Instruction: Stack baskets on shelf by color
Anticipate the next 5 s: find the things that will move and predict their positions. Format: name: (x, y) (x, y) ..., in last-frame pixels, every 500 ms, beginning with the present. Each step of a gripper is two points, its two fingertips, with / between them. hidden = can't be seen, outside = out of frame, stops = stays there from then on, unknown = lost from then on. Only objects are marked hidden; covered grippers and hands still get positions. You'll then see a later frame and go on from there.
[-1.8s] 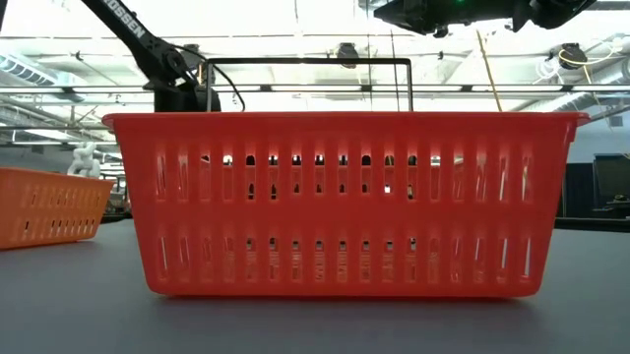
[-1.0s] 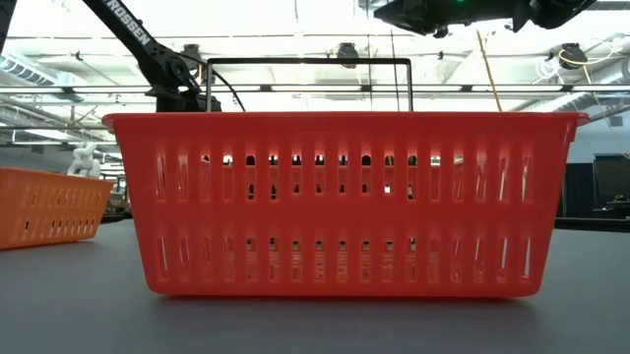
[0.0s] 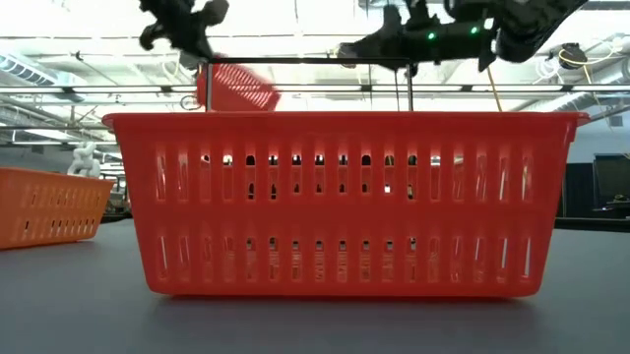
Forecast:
small red basket: (236, 90) (273, 71) (306, 56) (318, 58) (333, 46) (314, 41) (304, 76) (313, 116) (315, 137) hidden hidden
robot's left gripper: (214, 61)/(214, 61) (261, 24)/(261, 24) (273, 18)/(274, 18) (286, 26)/(287, 25) (267, 33)/(274, 33) (241, 33)/(249, 34) (187, 29)/(197, 31) (192, 45)/(201, 47) stops
robot's right gripper: (352, 48)/(358, 54) (344, 49)/(350, 57) (345, 59)/(353, 65) (346, 67)/(348, 68) (365, 74)/(366, 74) (338, 36)/(338, 36) (339, 101)/(339, 101) (354, 119)/(354, 119) (345, 148)/(345, 148) (344, 150)/(346, 151) (338, 140)/(347, 147)

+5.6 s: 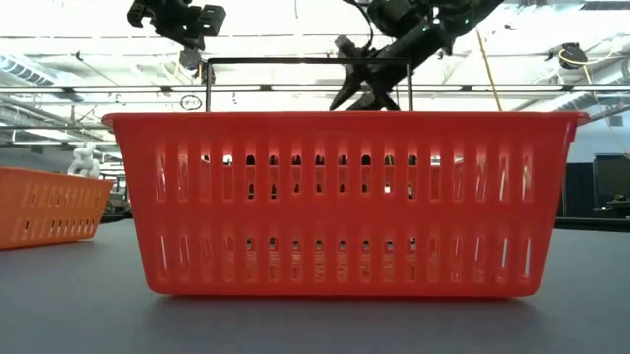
robot's left gripper: (195, 46)/(204, 48) (195, 46)/(205, 48) (194, 48)/(204, 49) (225, 54)/(232, 53) (245, 35)/(251, 34) (253, 22)/(260, 21) (253, 50)/(259, 49) (250, 53)/(257, 52) (255, 43)/(261, 42) stops
robot's right gripper: (330, 111)/(337, 118) (313, 141)/(319, 148) (328, 84)/(334, 91) (370, 46)/(372, 56) (455, 9)/(448, 31) outside outside outside outside outside outside

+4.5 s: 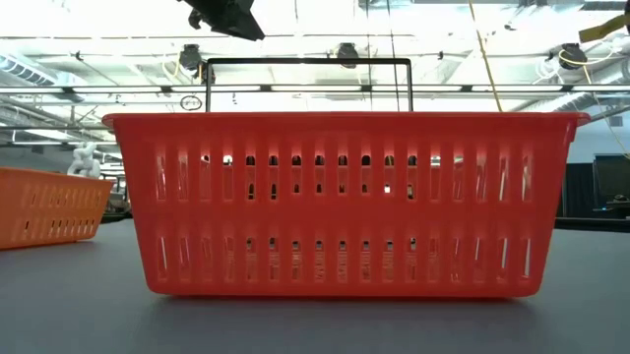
small black basket: hidden hidden hidden hidden hidden (482, 12) (372, 55) (324, 81) (320, 92) (318, 102) (314, 102)
robot's left gripper: (257, 37)/(263, 36) (256, 39)/(263, 38) (256, 39)/(263, 38) (256, 39)/(263, 38) (256, 39)/(263, 38) (256, 39)/(263, 38) (253, 37)/(259, 36) (223, 45)/(230, 46) stops
robot's right gripper: outside outside outside outside outside (493, 9)/(493, 9) (381, 50)/(381, 50) (360, 109)/(360, 109) (358, 116)/(358, 116) (352, 108)/(359, 114) (353, 107)/(364, 116)

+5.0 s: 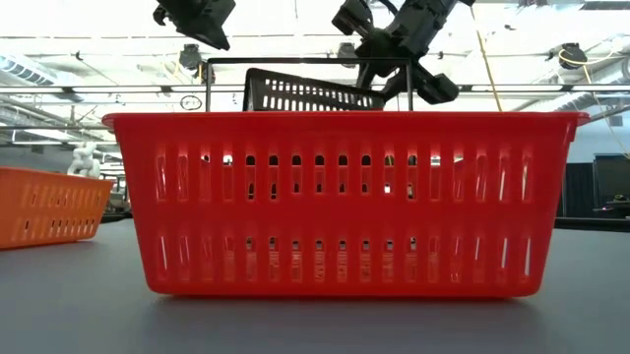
small black basket: (314, 102) (314, 102) (314, 102) (293, 128) (307, 164) (310, 171) stops
large red basket: (345, 202) (345, 202) (345, 202) (345, 202) (346, 202) (346, 202) (346, 202) (346, 199) (343, 193) (341, 187) (340, 185)
robot's right gripper: (353, 107)/(364, 116) (339, 41)/(339, 53) (360, 67)/(356, 76) (369, 93)/(364, 102) (346, 69)/(344, 76) (400, 30)/(396, 39) (464, 72)/(445, 67) (443, 161)/(426, 145) (438, 192)/(421, 177) (542, 154)/(540, 154) outside

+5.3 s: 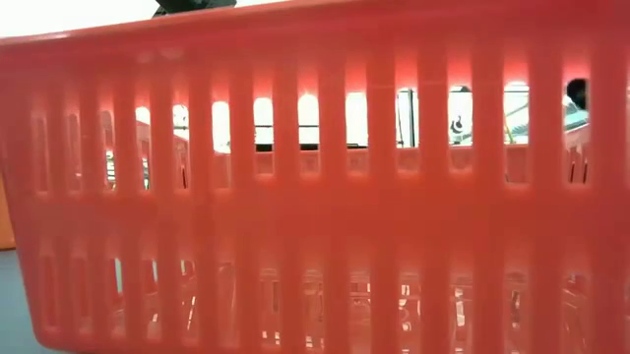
robot's left gripper: (222, 49)/(229, 49) (222, 49)/(229, 49) (222, 49)/(229, 49) (226, 40)/(234, 40) (226, 40)/(234, 41) (228, 37)/(235, 38) (227, 39)/(235, 39) stops
robot's right gripper: outside outside outside (525, 97)/(528, 112) outside outside outside outside outside outside (601, 63)/(601, 63)

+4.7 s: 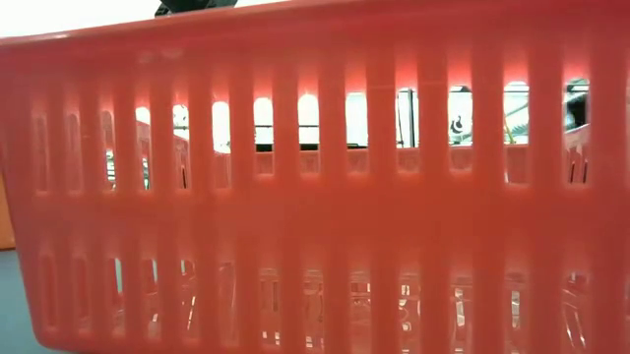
small black basket: hidden hidden hidden (323, 103) (327, 103) (329, 109) (326, 113) (315, 153) (312, 162) stops
robot's left gripper: (224, 44)/(232, 45) (225, 42)/(233, 43) (227, 39)/(235, 39) (225, 43)/(232, 44) (225, 43)/(232, 44) (225, 43)/(232, 43) (225, 43)/(232, 44) (225, 43)/(232, 44) (225, 43)/(232, 44) (229, 64)/(236, 65) (225, 85)/(231, 85)
robot's right gripper: outside (526, 17)/(526, 17) (423, 39)/(423, 39) (352, 106)/(352, 106) (348, 117)/(348, 118) (359, 126)/(359, 127) (361, 125)/(364, 129) (354, 117)/(364, 129) (359, 115)/(366, 125) (357, 113)/(363, 118) (402, 43)/(402, 53)

